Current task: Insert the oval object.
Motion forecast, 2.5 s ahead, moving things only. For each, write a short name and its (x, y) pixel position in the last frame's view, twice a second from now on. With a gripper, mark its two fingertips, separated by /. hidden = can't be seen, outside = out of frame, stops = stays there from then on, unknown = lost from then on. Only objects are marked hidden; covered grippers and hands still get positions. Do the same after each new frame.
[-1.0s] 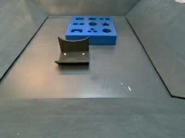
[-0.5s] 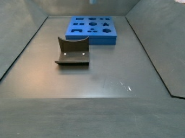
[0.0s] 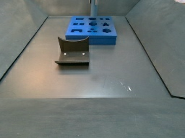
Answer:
light blue oval peg: (94, 6) (95, 9) (95, 9) (95, 10) (93, 9) (96, 14)
robot gripper: (97, 5)/(90, 3) (96, 8)/(91, 6) (95, 9)/(93, 6) (94, 9)/(95, 7) (91, 9)/(94, 6) (93, 14)/(97, 11)

